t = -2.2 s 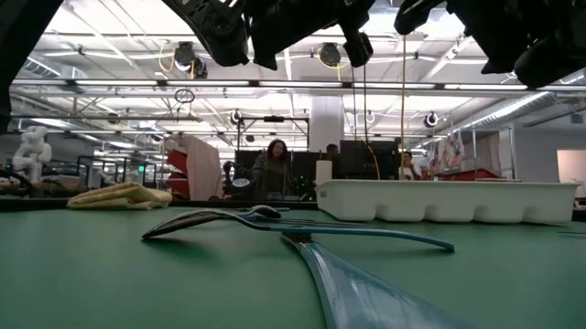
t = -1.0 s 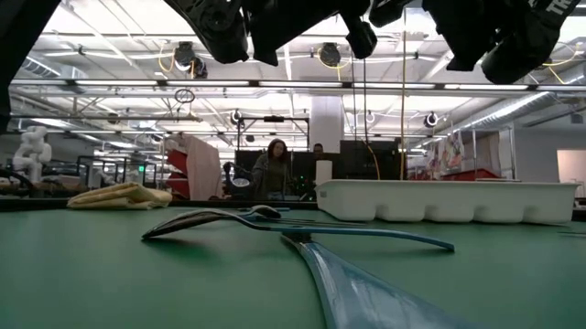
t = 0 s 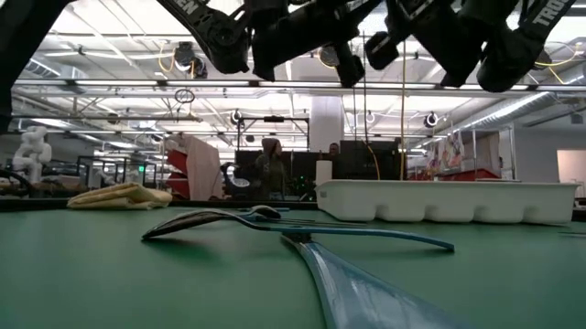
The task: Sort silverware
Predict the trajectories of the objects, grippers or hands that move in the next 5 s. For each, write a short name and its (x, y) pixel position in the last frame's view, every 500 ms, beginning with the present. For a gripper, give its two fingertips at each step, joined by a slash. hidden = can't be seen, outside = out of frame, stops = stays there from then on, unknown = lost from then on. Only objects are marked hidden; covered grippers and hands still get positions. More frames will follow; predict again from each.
blue-handled spoon: (267, 210) (267, 210) (267, 210) (267, 210) (307, 128) (327, 104) (330, 102) (343, 85) (359, 72) (366, 83) (361, 99)
robot's left gripper: outside (345, 19)/(345, 19) (326, 52)/(326, 52) (272, 170)/(272, 170) (274, 141)/(274, 141) (301, 110)/(301, 110) (302, 108)/(302, 108) (316, 74)/(316, 74) (330, 77)/(330, 77) (337, 99)/(337, 99) (337, 104)/(337, 104)
robot's right gripper: outside (381, 38)/(371, 58) (372, 78)/(368, 95) outside/(362, 10) (375, 44)/(373, 63) (366, 73)/(367, 89) (354, 83)/(354, 96) (359, 82)/(361, 93) (358, 80)/(359, 92) (358, 81)/(359, 92) (361, 108)/(363, 117)

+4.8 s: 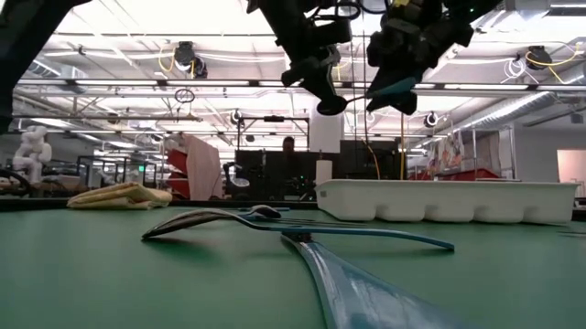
blue-handled spoon: (365, 96) (355, 102) (346, 112) (338, 118) (345, 114) (350, 113) (353, 117) (350, 114) (371, 128) (401, 148) (410, 161)
robot's left gripper: (337, 103)/(337, 103) (326, 112)/(326, 112) (315, 122)/(315, 122) (308, 126)/(308, 126) (313, 124)/(313, 124) (321, 120)/(321, 120) (326, 117)/(326, 118) (324, 110)/(323, 114) (311, 88)/(315, 91) (328, 67)/(334, 61) (329, 67)/(335, 60)
robot's right gripper: (363, 98)/(364, 108) (368, 112)/(370, 120) (373, 112)/(374, 122) (365, 92)/(367, 107) (355, 93)/(359, 116) (353, 110)/(357, 129) (357, 120)/(357, 121) (347, 117)/(347, 117) (370, 135)/(370, 135) (403, 153)/(403, 153) (414, 177)/(414, 177)

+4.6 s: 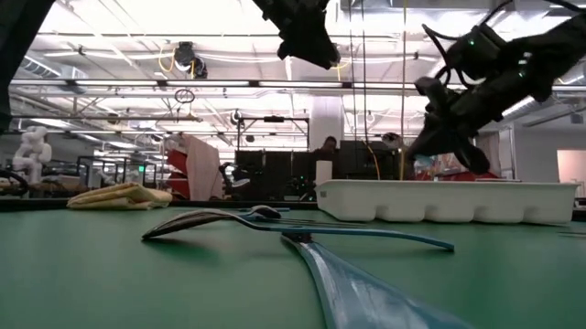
blue-handled spoon: (407, 152) (411, 164) (414, 174) hidden hidden hidden hidden hidden hidden hidden hidden
blue-handled knife: (575, 233) (575, 233) (575, 233) (575, 233) (575, 233) (575, 233) (575, 233) (575, 233) (575, 233) (575, 233) (481, 232)
robot's left gripper: (329, 66)/(336, 59) (329, 66)/(335, 60) (329, 67)/(335, 60) (329, 67)/(335, 60) (329, 38)/(334, 27) outside outside outside outside outside (253, 4)/outside
robot's right gripper: (403, 158)/(403, 158) (417, 182)/(417, 182) (418, 200)/(418, 201) (411, 193)/(417, 201) (399, 104)/(400, 118) outside outside outside outside outside (462, 104)/(462, 105)

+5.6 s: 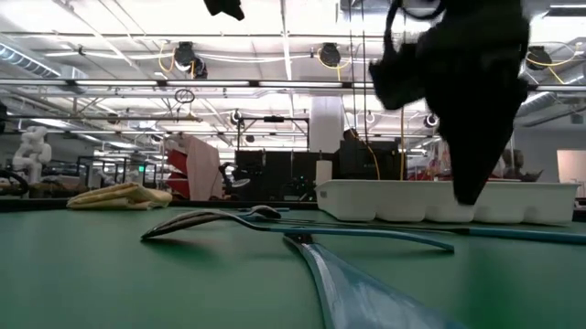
blue-handled knife: (458, 231) (460, 231) (452, 231) (439, 232) (440, 232) (441, 231) (441, 230) (431, 233) (428, 234) (428, 233) (422, 232)
robot's left gripper: (242, 20)/(239, 8) (243, 19)/(239, 8) (243, 22)/(239, 11) (240, 24)/(236, 13) (238, 27)/(234, 17) (237, 31)/(234, 21) (234, 40)/(232, 32) (230, 48)/(229, 41) (235, 23)/(231, 8) (238, 44)/(235, 30) (225, 112)/(224, 99)
robot's right gripper: (463, 199)/(465, 204) (475, 272)/(474, 269) (445, 238)/(445, 238) (421, 192)/(421, 192) (409, 219)/(415, 216) (447, 271)/(450, 266) (433, 242)/(433, 242) (395, 202)/(395, 202) (533, 182)/(518, 181) (584, 271)/(553, 257) (569, 279)/(568, 279)

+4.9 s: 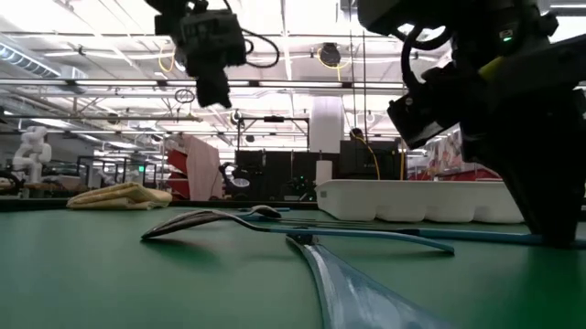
blue-handled knife: (427, 233) (401, 229) (376, 225) (371, 224) (371, 224) (371, 224) (378, 224) (378, 225) (364, 225) stops
robot's left gripper: (229, 105)/(228, 92) (225, 116)/(224, 103) (233, 80)/(230, 60) (196, 119)/(191, 94) (193, 156)/(189, 138) (193, 161)/(190, 145) (194, 163)/(191, 149) (194, 164)/(191, 150) (192, 166)/(189, 152) (228, 132)/(225, 110) (254, 120)/(254, 98)
robot's right gripper: (580, 284)/(578, 283) (470, 240)/(470, 240) (401, 153)/(401, 153) (394, 180)/(394, 180) (363, 177)/(352, 180) (347, 219)/(333, 218) (357, 268)/(355, 266) (317, 239)/(317, 239) (316, 135)/(316, 136) (447, 204)/(439, 202) (458, 250)/(449, 245)

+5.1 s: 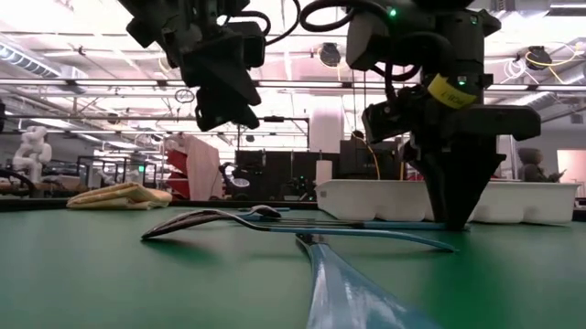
blue-handled knife: (363, 225) (362, 225) (360, 224) (358, 224) (351, 224) (344, 224) stops
robot's left gripper: (257, 123)/(258, 102) (258, 165)/(262, 147) (252, 174)/(257, 156) (258, 178)/(259, 166) (252, 178)/(249, 168) (244, 238)/(241, 240) (224, 244)/(215, 251) (222, 254)/(219, 256) (219, 247)/(217, 249) (217, 243)/(217, 243) (217, 243)/(217, 244)
robot's right gripper: (456, 250)/(447, 246) (454, 256)/(445, 251) (446, 253)/(444, 252) (442, 253)/(441, 252) (434, 252)/(433, 252) (431, 252)/(430, 252) (434, 253)/(433, 253) (435, 254)/(434, 253) (424, 226)/(423, 226) (420, 203)/(418, 204) (422, 215)/(413, 212)

